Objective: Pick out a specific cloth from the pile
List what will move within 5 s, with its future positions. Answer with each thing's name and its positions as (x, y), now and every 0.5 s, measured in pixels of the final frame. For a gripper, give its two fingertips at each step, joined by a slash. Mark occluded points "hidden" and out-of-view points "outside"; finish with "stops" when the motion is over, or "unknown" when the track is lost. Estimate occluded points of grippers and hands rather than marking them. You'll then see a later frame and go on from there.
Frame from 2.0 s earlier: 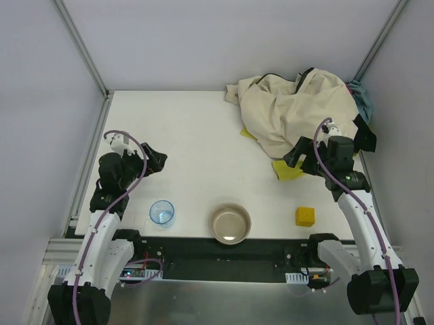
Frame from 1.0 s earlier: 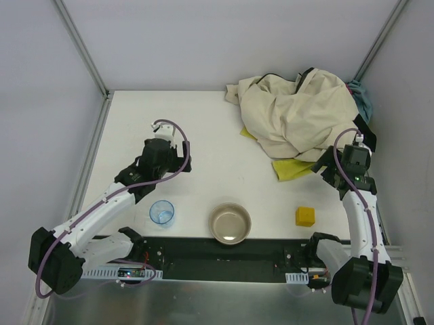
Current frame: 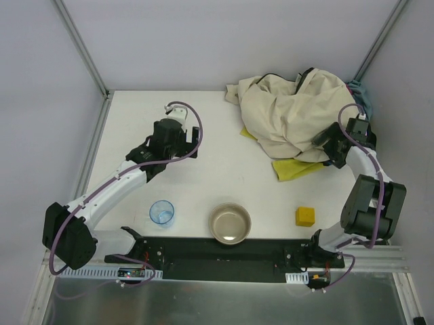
beige jacket: (296, 112) (296, 112) (296, 110) (294, 102) (293, 92) (290, 95) (292, 95) (296, 94) stops
black cloth: (356, 134) (356, 134) (354, 134) (343, 132) (345, 123) (347, 123) stops
red cloth: hidden (338, 102) (335, 106) (313, 134) stops
grey-blue cloth: (359, 103) (359, 103) (358, 103) (352, 109) (335, 135) (335, 135) (335, 135) (335, 135) hidden hidden hidden
robot's left gripper: (173, 139)/(197, 144) (175, 128)/(199, 134) (176, 130)/(200, 136) (178, 131)/(202, 137) (186, 134)/(209, 140) (196, 137)/(218, 142) (196, 139)/(217, 144) (196, 142)/(216, 147) (198, 144)/(218, 149) (201, 146)/(221, 151) (203, 145)/(223, 150)
robot's right gripper: (315, 143)/(332, 155) (319, 149)/(321, 151) (326, 142)/(327, 142) (342, 105)/(343, 106) (356, 73)/(357, 74) (343, 90)/(343, 91) (332, 90)/(347, 102) (336, 95)/(357, 107) (307, 139)/(327, 149) (311, 130)/(331, 136) (315, 132)/(322, 134)

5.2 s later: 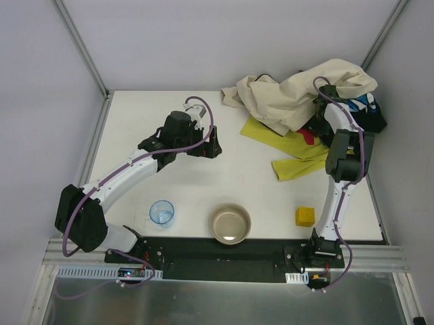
yellow-green cloth: (296, 149) (296, 149) (296, 149) (296, 149) (296, 149) (295, 147) (294, 146) (294, 146) (294, 146) (290, 144) (275, 142)
black cloth: (349, 125) (349, 125) (349, 125) (348, 124) (342, 122) (335, 116) (336, 109) (341, 111) (344, 114) (343, 116) (340, 122)
red cloth: (311, 131) (311, 131) (311, 131) (310, 131) (308, 128) (309, 119) (316, 109) (323, 106) (328, 107) (326, 108) (316, 117)
grey-blue cloth: hidden hidden hidden hidden hidden (336, 136) (336, 135) (339, 135) (340, 136) (340, 137) (318, 143)
blue and white patterned cloth: (362, 104) (362, 104) (362, 104) (362, 104) (366, 104) (374, 102) (380, 101) (382, 102) hidden hidden hidden
robot's left gripper: (203, 145)/(223, 150) (203, 145)/(223, 150) (203, 146)/(223, 151) (201, 145)/(222, 150) (195, 148)/(216, 152) (197, 156)/(217, 158) (235, 141)/(254, 143) (286, 146)/(304, 150) (291, 163)/(308, 173) (291, 168)/(291, 168) (256, 166)/(256, 166)
robot's right gripper: (318, 134)/(318, 134) (310, 130)/(321, 133) (306, 129)/(317, 132) (309, 131)/(309, 131) (304, 124)/(304, 124) (305, 112)/(305, 112) (320, 95)/(320, 95) (333, 92)/(333, 92) (337, 94)/(337, 94) stops

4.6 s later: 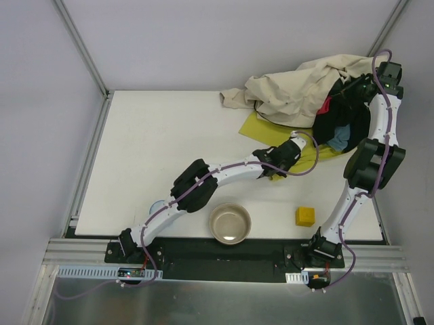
yellow-green cloth: (289, 143) (272, 142) (260, 143) (258, 145) (258, 145) (258, 145) (258, 145) (258, 145) (258, 145) (259, 144) (261, 141)
beige jacket: (299, 88) (292, 87) (288, 87) (290, 88) (294, 89) stops
black cloth: (343, 116) (339, 123) (336, 129) (336, 133) (340, 134) (344, 131) stops
red cloth: (326, 108) (314, 118) (306, 126) (304, 128) (303, 129) (303, 129) (303, 133) stops
grey-blue cloth: (340, 137) (312, 144) (296, 149) (295, 150) (295, 150) (296, 150) (308, 141) (316, 134) stops
blue and white patterned cloth: hidden hidden (359, 136) (363, 138) stops
robot's left gripper: (286, 168)/(286, 168) (244, 168)/(244, 168) (215, 161)/(225, 164) (229, 151)/(249, 158) (229, 153)/(248, 160) (229, 153)/(248, 160) (243, 148)/(261, 155) (273, 152)/(290, 163) (274, 162)/(290, 174) (290, 168)/(304, 185) (283, 160)/(298, 176)
robot's right gripper: (335, 96)/(335, 96) (335, 96)/(335, 96) (332, 96)/(332, 96) (322, 109)/(343, 119) (287, 135)/(310, 137) (289, 149)/(294, 149) (315, 131)/(315, 131) (333, 123)/(333, 124) (329, 125)/(330, 125) stops

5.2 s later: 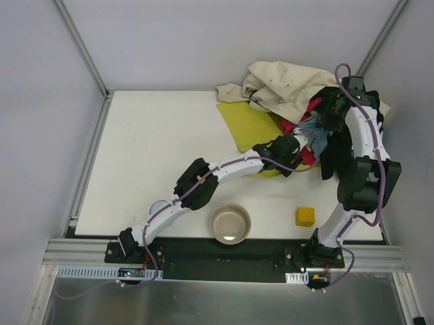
yellow-green cloth: (261, 139) (252, 134) (248, 132) (245, 133) (225, 144) (221, 142) (220, 143) (220, 144) (222, 143) (212, 138) (197, 132)
beige jacket: (294, 89) (292, 91) (290, 91) (291, 91) (292, 90) (292, 90) (294, 91) (297, 91) (300, 91) (303, 93) (305, 97)
black cloth: (344, 134) (338, 140) (330, 142) (332, 144) (350, 136) (350, 137) (347, 139) (347, 138) (348, 140) (352, 142) (357, 145)
red cloth: (302, 135) (297, 135) (292, 137) (286, 134) (280, 130) (279, 130) (277, 133) (277, 133) (281, 133) (288, 136) (294, 140)
grey-blue cloth: (313, 135) (297, 145) (286, 148) (290, 144) (314, 146) (311, 148) (306, 156) (306, 156) (307, 156) (311, 158) (316, 160)
blue and white patterned cloth: (366, 139) (359, 146) hidden (355, 156) hidden hidden (365, 152) (370, 150) (371, 152) hidden hidden
white cloth: hidden hidden hidden hidden (296, 148) (294, 148) (292, 148) (291, 151) (292, 154) (297, 157) (302, 160)
robot's left gripper: (278, 156)/(290, 168) (272, 159)/(272, 159) (266, 158)/(266, 158) (254, 154)/(254, 154) (236, 133)/(236, 133) (228, 121)/(228, 121) (228, 130)/(228, 130) (227, 133)/(228, 133) (225, 132)/(225, 132) (207, 115)/(207, 115) (168, 95)/(168, 95)
robot's right gripper: (322, 125)/(323, 125) (292, 140)/(313, 144) (286, 147)/(294, 147) (298, 144)/(300, 145) (325, 141)/(327, 141) (316, 137)/(331, 143) (300, 123)/(322, 128) (264, 133)/(282, 139) (289, 134)/(290, 134) (319, 138)/(320, 138) (321, 138)/(321, 139)

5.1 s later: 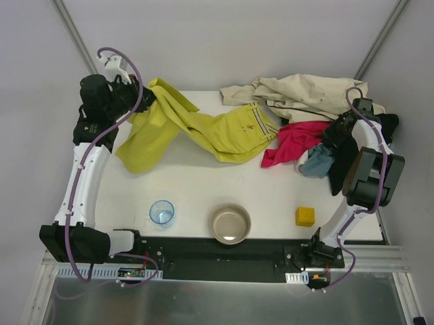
yellow-green cloth: (193, 130) (158, 134) (149, 140) (168, 151) (172, 155) (171, 155) (170, 151) (159, 144) (147, 134) (144, 131) (144, 130)
robot's left gripper: (157, 90)/(157, 90) (98, 86)/(98, 86) (143, 84)/(143, 84) (194, 126)/(194, 126) (199, 143)/(216, 141) (204, 133)/(222, 135) (213, 169)/(214, 169) (190, 165)/(190, 165) (173, 143)/(173, 143) (175, 145)/(175, 145) (170, 138)/(189, 136)
robot's right gripper: (320, 138)/(321, 139) (320, 138)/(320, 138) (319, 138)/(319, 138) (318, 138)/(318, 138) (316, 138)/(317, 138) (315, 138)/(316, 138) (313, 136)/(316, 139) (306, 130)/(320, 141) (306, 124)/(323, 134) (303, 120)/(321, 129) (281, 129)/(301, 133)

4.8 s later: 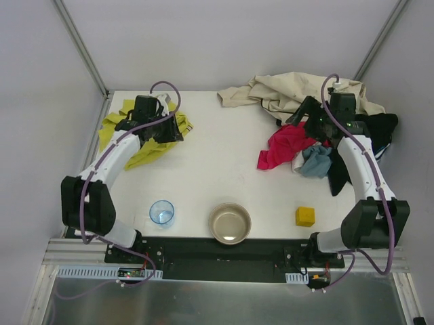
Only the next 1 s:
robot's left gripper: (177, 137)/(183, 137) (170, 137)/(189, 137) (159, 151)/(180, 151)
robot's right gripper: (289, 121)/(309, 127) (278, 136)/(298, 139) (284, 141)/(305, 144)

